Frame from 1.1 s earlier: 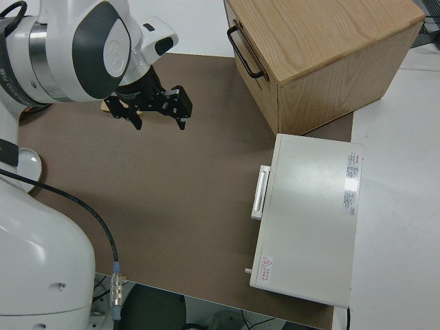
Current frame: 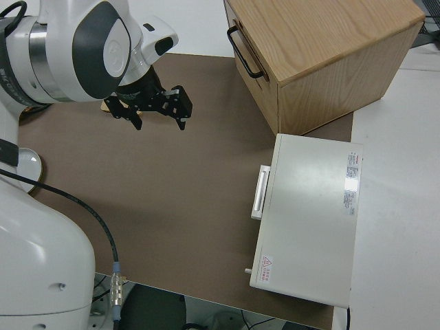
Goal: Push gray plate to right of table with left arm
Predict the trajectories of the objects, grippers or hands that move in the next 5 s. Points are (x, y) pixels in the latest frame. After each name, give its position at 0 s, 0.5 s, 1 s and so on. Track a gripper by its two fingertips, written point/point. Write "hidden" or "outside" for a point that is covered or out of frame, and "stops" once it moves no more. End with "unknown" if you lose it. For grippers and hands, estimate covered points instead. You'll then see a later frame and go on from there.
gray plate: (16, 173) (16, 173) (16, 173) (16, 173) (16, 173) (16, 172) (16, 172) (40, 174) (81, 177) (122, 181) (132, 182)
left gripper: outside outside outside outside outside outside outside outside outside (108, 190)/(106, 192) (92, 180)/(79, 181)

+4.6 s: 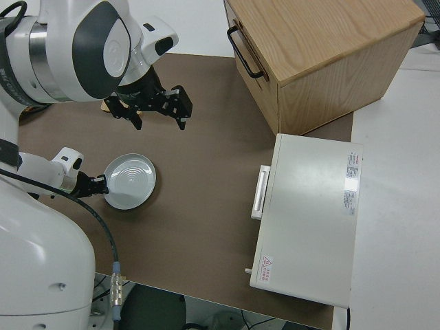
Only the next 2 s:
gray plate: (130, 181) (133, 182) (136, 182) stops
left gripper: (108, 190)/(106, 192) (88, 177)/(72, 178) (68, 164)/(38, 164) (52, 154)/(11, 153) outside

